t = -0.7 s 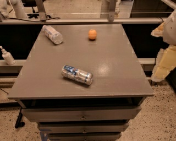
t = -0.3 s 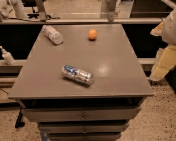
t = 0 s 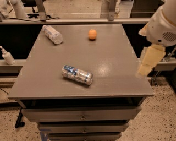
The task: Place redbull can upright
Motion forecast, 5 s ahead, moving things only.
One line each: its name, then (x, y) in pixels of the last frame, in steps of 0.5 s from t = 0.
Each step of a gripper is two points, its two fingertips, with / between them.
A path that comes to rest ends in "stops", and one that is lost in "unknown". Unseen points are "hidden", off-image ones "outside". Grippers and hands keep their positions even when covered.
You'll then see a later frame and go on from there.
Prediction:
silver and blue Red Bull can: (77, 75) (77, 75) (77, 75) (77, 75) (77, 75) (77, 75) (78, 74) (83, 68) (88, 62) (90, 56) (88, 48)
robot gripper with yellow fingers: (139, 76)/(140, 33) (113, 80)/(120, 38) (93, 81)/(103, 42) (76, 81)/(87, 46) (67, 82)/(77, 50) (64, 83)/(72, 56) (67, 80)/(72, 66) (72, 72)/(77, 59) (76, 65)/(82, 53) (79, 57)/(84, 46) (77, 47)/(82, 37)

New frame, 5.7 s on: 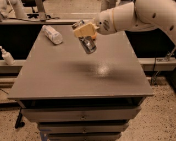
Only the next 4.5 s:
silver and blue Red Bull can: (84, 37) (84, 37) (85, 40) (85, 43) (86, 47) (88, 51) (90, 54) (92, 57) (94, 58) (94, 58)
robot gripper with yellow fingers: (75, 34)/(79, 26) (75, 34)/(79, 26) (76, 36)/(81, 29) (77, 40)/(83, 32) (78, 45)/(85, 36) (80, 49)/(88, 40) (83, 52)/(91, 43) (85, 55)/(94, 46) (87, 58)/(98, 49) (86, 65)/(106, 45)

